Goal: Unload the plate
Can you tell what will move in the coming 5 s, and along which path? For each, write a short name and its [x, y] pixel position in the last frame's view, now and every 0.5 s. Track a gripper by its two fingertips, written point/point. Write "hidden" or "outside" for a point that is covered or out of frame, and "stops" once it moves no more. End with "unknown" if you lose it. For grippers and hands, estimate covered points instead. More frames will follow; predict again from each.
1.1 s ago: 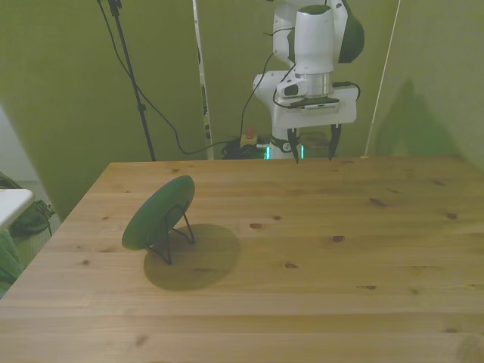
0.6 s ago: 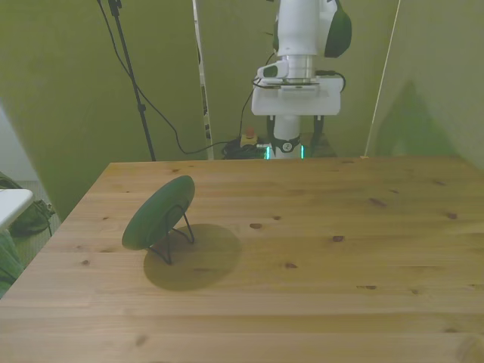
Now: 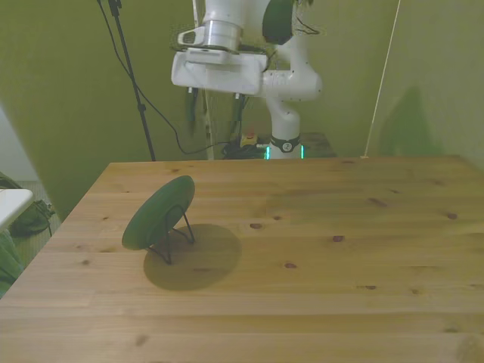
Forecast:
green plate: [159, 213] [159, 213] [159, 213] [159, 213] [159, 213] [159, 213] [159, 213] [159, 213] [154, 210] [151, 184] [169, 150]
gripper: [197, 132]/[230, 138] [164, 144]/[198, 150] [144, 156]/[177, 155] [159, 171]/[192, 164] [156, 192]/[189, 185] [169, 188]/[201, 175] [172, 191]/[196, 180] [180, 190]/[189, 186] [180, 187]/[181, 187] [176, 159]/[176, 159] [196, 95]/[196, 95]

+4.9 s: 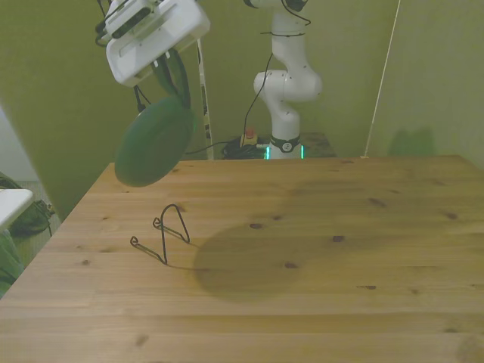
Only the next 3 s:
green plate: [155, 141] [200, 171] [193, 246] [181, 285] [172, 294] [169, 298] [169, 298]
gripper: [185, 106]/[185, 106] [233, 138]/[233, 138] [235, 241]/[235, 241] [225, 297]/[225, 297] [214, 306]/[214, 306] [203, 302]/[217, 308] [241, 213]/[278, 215]

